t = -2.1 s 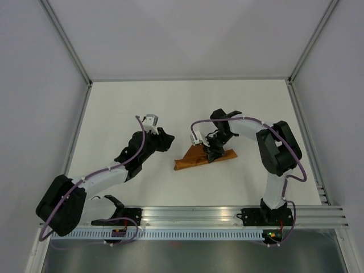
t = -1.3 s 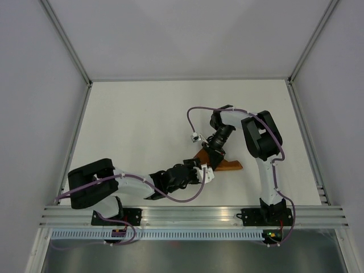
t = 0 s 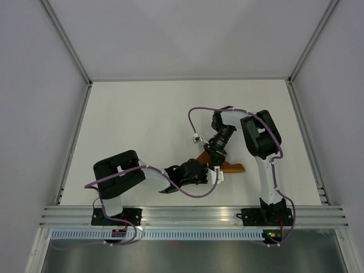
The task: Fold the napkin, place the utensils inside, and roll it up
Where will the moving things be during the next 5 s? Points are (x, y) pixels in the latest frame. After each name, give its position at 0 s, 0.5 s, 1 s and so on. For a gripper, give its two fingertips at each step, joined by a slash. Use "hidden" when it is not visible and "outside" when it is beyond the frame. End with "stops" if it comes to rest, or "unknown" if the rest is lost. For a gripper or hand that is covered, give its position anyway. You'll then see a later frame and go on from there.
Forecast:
orange-brown cloth napkin: (210, 164) (208, 162) (208, 162) (208, 162) (206, 162) (205, 163) (204, 163) stops
robot's left gripper: (212, 169)/(212, 172) (208, 163)/(209, 165) (208, 164)/(208, 166) (208, 167)/(209, 168) (208, 167)/(209, 168) (207, 167)/(208, 168) (205, 169)/(206, 170) (203, 168)/(204, 169) (193, 154)/(197, 157) (180, 141)/(186, 146) (198, 158)/(203, 170)
robot's right gripper: (214, 171)/(214, 170) (217, 154)/(217, 152) (229, 145)/(230, 140) (217, 169)/(217, 162) (213, 176)/(212, 167) (213, 173)/(212, 163) (213, 170)/(212, 162) (211, 168)/(210, 165) stops

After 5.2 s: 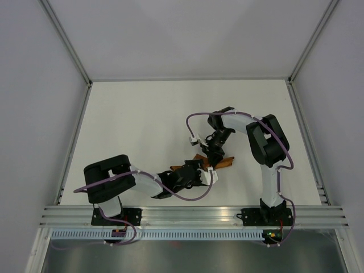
orange-brown cloth napkin: (202, 164) (204, 165) (204, 164) (204, 163) (205, 159) (205, 155) (204, 150) (202, 144) (203, 143) (203, 144) (202, 147)
robot's left gripper: (201, 160)/(205, 173) (205, 165)/(206, 169) (206, 164)/(208, 168) (205, 161)/(206, 164) (209, 159)/(211, 161) (208, 155)/(210, 156) (205, 148)/(207, 148) (204, 141)/(206, 141) (202, 140)/(205, 140) (201, 142)/(206, 142) (202, 143)/(204, 143)
robot's right gripper: (211, 168)/(210, 166) (211, 169)/(211, 168) (213, 167)/(212, 162) (224, 143)/(224, 137) (226, 150)/(227, 144) (226, 148)/(228, 142) (221, 154)/(222, 151) (210, 138)/(211, 136) (209, 134)/(210, 132) stops

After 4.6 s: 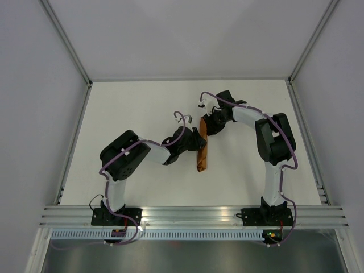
orange-brown cloth napkin: (202, 145) (202, 147) (201, 153) (199, 162) (197, 166) (195, 166) (194, 165) (193, 164) (193, 162) stops
robot's left gripper: (202, 143)/(205, 142) (202, 144)/(204, 144) (201, 152)/(202, 152) (200, 162)/(201, 162) (199, 165)/(200, 165) (199, 166)/(200, 166) (197, 164)/(198, 164) (188, 156)/(192, 158) (166, 144)/(171, 145) (177, 151)/(183, 155) (189, 162)/(194, 168)
robot's right gripper: (208, 134)/(210, 132) (213, 135)/(215, 132) (218, 144)/(219, 136) (215, 159)/(214, 147) (210, 168)/(206, 157) (205, 164)/(202, 156) (202, 161)/(201, 159) (201, 159)/(200, 157) stops

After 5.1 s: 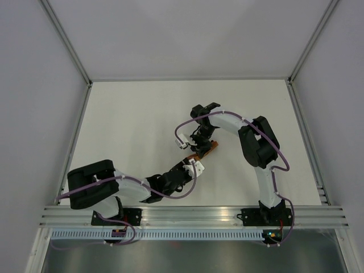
orange-brown cloth napkin: (192, 160) (192, 159) (193, 157) (193, 157) (194, 154) (195, 152) (200, 149) (207, 147) (210, 143) (212, 138) (212, 137)
robot's left gripper: (190, 162)/(194, 167) (193, 162)/(197, 168) (193, 158)/(197, 163) (191, 156)/(195, 161) (192, 157)/(194, 160) (193, 155)/(195, 157) (198, 153)/(200, 154) (206, 149)/(208, 150) (209, 143)/(211, 143) (211, 139)/(214, 139) (212, 138)/(214, 138)
robot's right gripper: (200, 157)/(199, 156) (200, 157)/(199, 156) (200, 156)/(199, 155) (200, 156)/(199, 155) (200, 156)/(199, 154) (205, 156)/(199, 143) (212, 138)/(212, 125) (224, 118)/(230, 105) (225, 126)/(233, 114) (226, 128)/(232, 122) (218, 126)/(223, 122)

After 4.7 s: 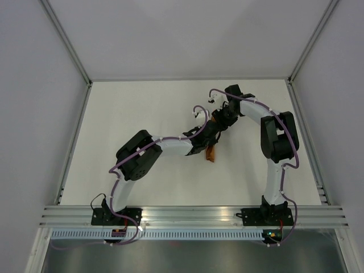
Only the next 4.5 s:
orange-brown cloth napkin: (212, 138) (212, 137) (212, 138) (209, 140) (208, 141) (208, 141) (206, 143) stops
robot's left gripper: (212, 139)/(214, 138) (211, 139)/(214, 138) (210, 139)/(215, 138) (206, 141)/(215, 140) (206, 141)/(215, 140) (208, 142)/(216, 141) (202, 144)/(211, 144) (197, 135)/(207, 136) (179, 133)/(190, 133) (164, 134)/(180, 137)
robot's right gripper: (220, 130)/(225, 126) (218, 125)/(222, 121) (218, 125)/(222, 121) (218, 124)/(222, 121) (215, 125)/(219, 122) (211, 125)/(215, 122) (212, 125)/(215, 122) (212, 125)/(217, 122) (222, 115)/(234, 109) (261, 110)/(279, 106)

